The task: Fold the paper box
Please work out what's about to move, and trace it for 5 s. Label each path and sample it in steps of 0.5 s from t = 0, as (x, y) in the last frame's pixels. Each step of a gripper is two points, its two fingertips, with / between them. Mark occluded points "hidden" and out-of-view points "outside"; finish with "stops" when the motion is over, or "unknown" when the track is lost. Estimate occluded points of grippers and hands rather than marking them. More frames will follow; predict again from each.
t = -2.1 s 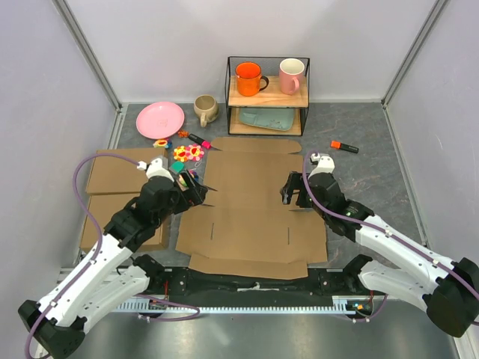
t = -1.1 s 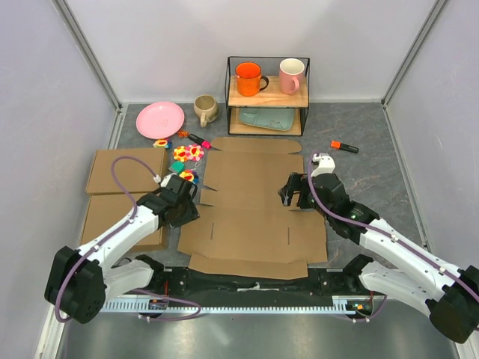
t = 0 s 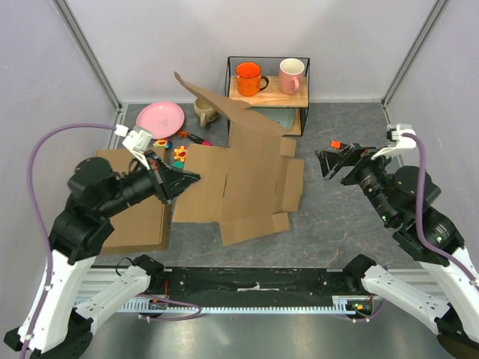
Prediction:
unfolded cardboard box blank: (239, 175) (293, 129) (332, 190) (293, 223) (293, 223) (293, 223) (292, 223) (289, 209) (286, 195) (304, 184) (305, 201)
robot's left gripper: (199, 174)/(199, 174) (230, 144)/(230, 144) (258, 147)/(259, 148) (202, 143)/(221, 139) (220, 233)/(238, 221) (223, 250)/(237, 236) (242, 240)/(242, 240) (239, 169)/(239, 169) (244, 177)/(244, 177) (272, 167)/(272, 167) (257, 169)/(257, 169)
robot's right gripper: (318, 148)/(344, 148) (355, 148)/(380, 147) (362, 160)/(388, 158) (336, 171)/(362, 167) (314, 177)/(338, 174) (306, 183)/(329, 180) (304, 182)/(326, 180) (320, 160)/(344, 155) (317, 165)/(342, 157) (325, 164)/(349, 154) (340, 172)/(361, 154)

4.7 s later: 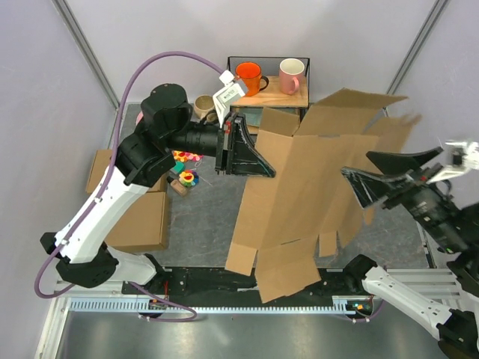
unfolded cardboard box blank: (312, 188) (302, 206) (296, 210) (290, 212) (290, 212) (291, 212) (268, 178) (284, 187) (311, 223) (301, 245) (305, 187)
robot's left gripper: (275, 172)/(275, 172) (251, 171)/(259, 173) (206, 178)/(227, 174) (212, 254)/(231, 243) (215, 254)/(228, 241) (219, 245)/(221, 243) (227, 202)/(227, 202) (264, 125)/(264, 125) (279, 196)/(279, 196) (276, 205)/(276, 205) (241, 180)/(241, 180)
robot's right gripper: (343, 165)/(365, 150) (329, 175)/(350, 158) (314, 179)/(335, 165) (297, 182)/(317, 172) (296, 185)/(316, 176) (296, 187)/(316, 178) (312, 173)/(333, 162) (343, 170)/(363, 153) (418, 176)/(436, 155) (399, 167)/(422, 152) (350, 165)/(373, 152)

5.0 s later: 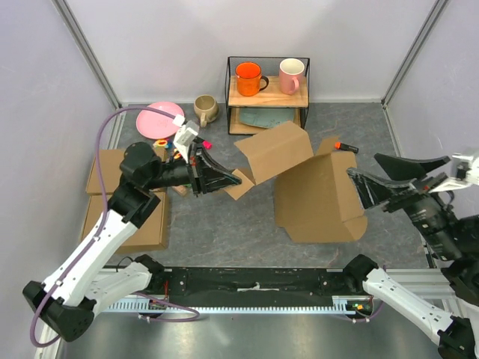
unfolded cardboard box blank: (305, 183) (295, 206) (289, 196) (269, 180) (286, 182) (292, 190) (286, 194) (252, 165) (244, 171) (236, 176) (231, 181)
robot's left gripper: (241, 180)/(241, 180) (236, 181)/(236, 181) (232, 169)/(232, 169) (210, 154)/(210, 154) (234, 127)/(234, 127) (236, 146)/(236, 146) (224, 147)/(224, 147) (204, 137)/(204, 137) (191, 145)/(191, 145) (186, 144)/(186, 144) (187, 151)/(187, 151)
robot's right gripper: (349, 165)/(373, 152) (319, 176)/(344, 172) (336, 169)/(361, 169) (331, 160)/(355, 168) (373, 151)/(394, 160) (352, 159)/(376, 166) (331, 169)/(353, 179) (313, 155)/(334, 161) (299, 132)/(318, 129) (294, 123)/(296, 123) (268, 136)/(267, 129)

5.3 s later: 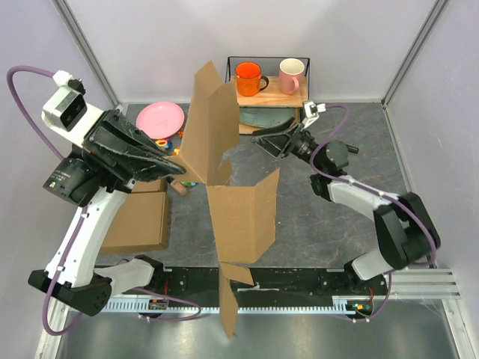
unfolded cardboard box blank: (229, 187) (233, 186) (235, 179) (237, 170) (240, 164) (246, 172) (259, 199) (263, 228) (264, 229) (266, 231) (276, 233)
robot's left gripper: (184, 165)/(184, 165) (186, 167)/(186, 167) (189, 169)/(189, 169) (194, 167)/(193, 167) (206, 140)/(196, 184) (165, 118)/(183, 123) (177, 162)/(198, 158) (194, 177)/(214, 173) (195, 183)/(216, 178) (213, 180)/(217, 179) (224, 178)/(224, 178)
robot's right gripper: (252, 139)/(254, 133) (243, 129)/(242, 133) (233, 119)/(228, 119) (223, 127)/(223, 127) (268, 113)/(268, 113) (306, 133)/(306, 133) (319, 171)/(319, 171) (323, 184)/(323, 184) (326, 187)/(326, 187) (324, 188)/(326, 188) (327, 163)/(352, 165)

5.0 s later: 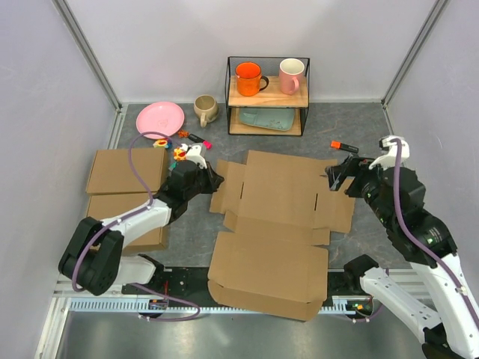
unfolded cardboard box blank: (275, 232) (284, 241) (285, 242) (284, 240) (275, 237) (252, 230) (240, 229) (241, 227) (255, 226) (258, 230) (258, 232)
robot's left gripper: (222, 178)/(222, 178) (227, 192)/(227, 192) (225, 195)/(225, 195) (224, 193)/(224, 193) (219, 187)/(219, 187) (216, 166)/(216, 166) (213, 171)/(216, 172) (183, 131)/(204, 135) (218, 131)/(233, 141) (223, 108)/(243, 110) (239, 135)/(256, 137)
robot's right gripper: (327, 167)/(352, 169) (299, 160)/(321, 159) (279, 159)/(302, 151) (257, 160)/(275, 148) (256, 161)/(262, 157) (255, 165)/(261, 161) (255, 163)/(255, 163) (255, 160)/(255, 160) (267, 161)/(267, 161) (266, 169)/(266, 169) (265, 170)/(265, 170)

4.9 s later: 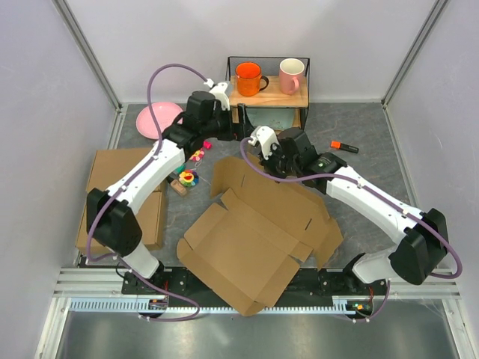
unfolded cardboard box blank: (258, 232) (258, 232) (261, 239) stops
robot's left gripper: (235, 130)/(255, 131) (247, 138)/(249, 138) (235, 148)/(241, 145) (213, 135)/(235, 142) (232, 126)/(235, 128) (246, 132)/(256, 144) (240, 146)/(247, 158) (230, 140)/(241, 160) (235, 142)/(242, 165) (239, 158)/(240, 161) (238, 159)/(239, 163)

